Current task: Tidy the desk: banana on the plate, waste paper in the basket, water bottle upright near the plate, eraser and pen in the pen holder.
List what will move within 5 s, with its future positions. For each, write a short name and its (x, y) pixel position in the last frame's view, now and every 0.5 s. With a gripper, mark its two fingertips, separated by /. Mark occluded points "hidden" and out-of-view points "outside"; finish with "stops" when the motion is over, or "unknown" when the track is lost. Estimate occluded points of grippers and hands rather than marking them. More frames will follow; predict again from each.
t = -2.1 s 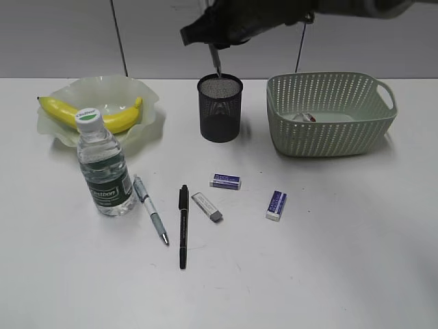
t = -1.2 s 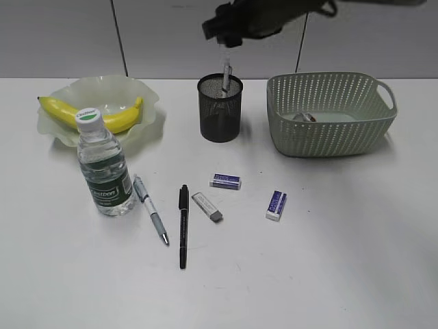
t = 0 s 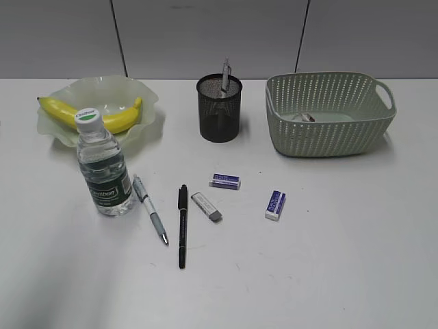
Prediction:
black marker pen: (183, 226) (183, 226) (183, 226) (183, 226) (183, 226) (181, 226) (199, 171) (231, 53) (235, 48) (230, 75) (227, 96)
grey and white eraser: (207, 207) (207, 207) (207, 207) (207, 207) (207, 207) (215, 213) (226, 221) stops
robot's left gripper: outside (51, 127)/(85, 132) (168, 168)/(202, 170) (169, 198)/(201, 203) (172, 216)/(203, 222) (175, 227)/(186, 230) (194, 184)/(198, 185) (236, 32)/(241, 31) (217, 41)/(221, 41) (217, 70)/(222, 71) (202, 51)/(229, 55)

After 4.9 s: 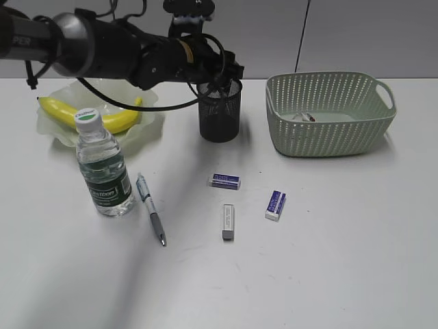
pale blue ballpoint pen: (152, 210) (152, 210) (152, 210) (152, 210) (152, 210) (152, 210) (152, 210) (152, 210) (152, 210) (154, 204) (164, 175)
water bottle with green label: (104, 166) (104, 166) (104, 166) (104, 166) (104, 166) (104, 166) (104, 166) (103, 164) (103, 162) (100, 163) (92, 164)
robot's left gripper: (210, 65)/(235, 69) outside outside outside stops
robot's right gripper: outside outside outside outside outside (302, 151)/(325, 128) (152, 179)/(177, 161) (137, 223)/(164, 208) (139, 226)/(161, 214) (158, 235)/(164, 232) (177, 197)/(183, 194)

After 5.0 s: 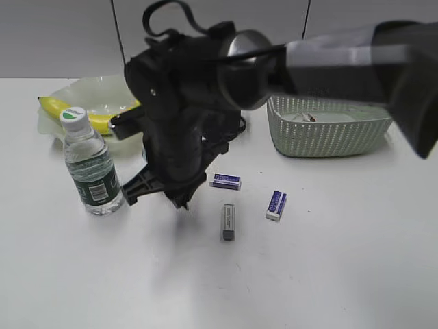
pale blue ballpoint pen: (164, 175) (189, 118) (213, 61) (221, 31) (217, 44) (222, 75) (225, 99) stops
robot's right gripper: (177, 197)/(183, 194) (201, 71)/(207, 69) (204, 67)/(210, 66) (221, 66)/(226, 65) (213, 76)/(218, 75) (216, 79)/(233, 75) (231, 68)/(252, 63) (325, 118)/(353, 108) outside outside outside

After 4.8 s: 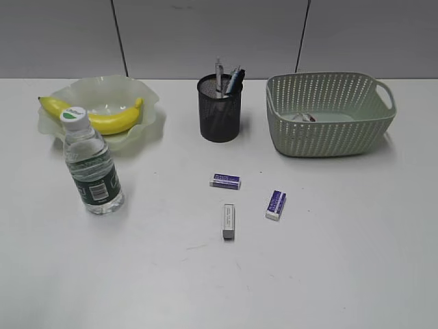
blue-sleeved eraser: (276, 206) (276, 206) (276, 206) (276, 206) (276, 204) (271, 173) (236, 104) (216, 66) (220, 77) hidden hidden
robot's left gripper: outside (134, 82)/(162, 84) (262, 143)/(287, 149) (264, 187)/(292, 198) (264, 199)/(284, 207) (277, 163)/(287, 167) (215, 48)/(225, 48) (217, 71)/(226, 69) (210, 68)/(233, 63) outside outside

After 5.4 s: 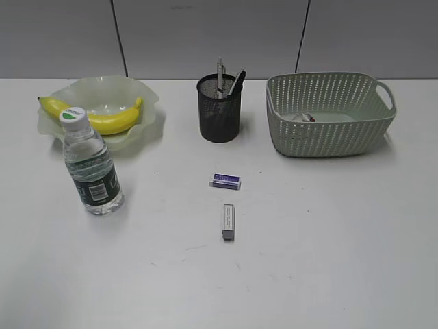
blue-sleeved eraser: (225, 182) (225, 182) (225, 182) (225, 182) (225, 182) (225, 182) (224, 178) (214, 120) (209, 61) (216, 69) hidden
robot's right gripper: outside outside (396, 123)/(419, 95) (254, 121)/(266, 101) (230, 184)/(239, 167) (218, 180)/(227, 164) (220, 183)/(224, 175) (199, 110)/(206, 103) (200, 50)/(209, 44) (210, 65)/(221, 59) (216, 70)/(235, 61)

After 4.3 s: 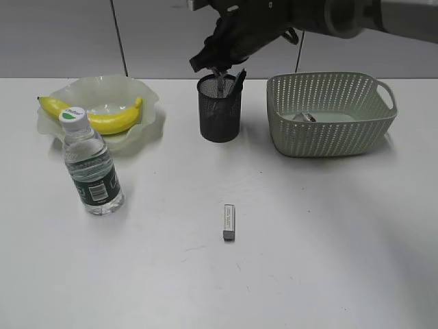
robot's left gripper: outside outside outside outside outside outside outside (52, 164)/(71, 163) (188, 181)/(208, 184) (232, 202)/(251, 206) (216, 206)/(244, 211)
robot's right gripper: (209, 63)/(218, 58) (208, 70)/(226, 61) (237, 83)/(257, 74) (280, 99)/(304, 89) (398, 209)/(424, 190) outside stops

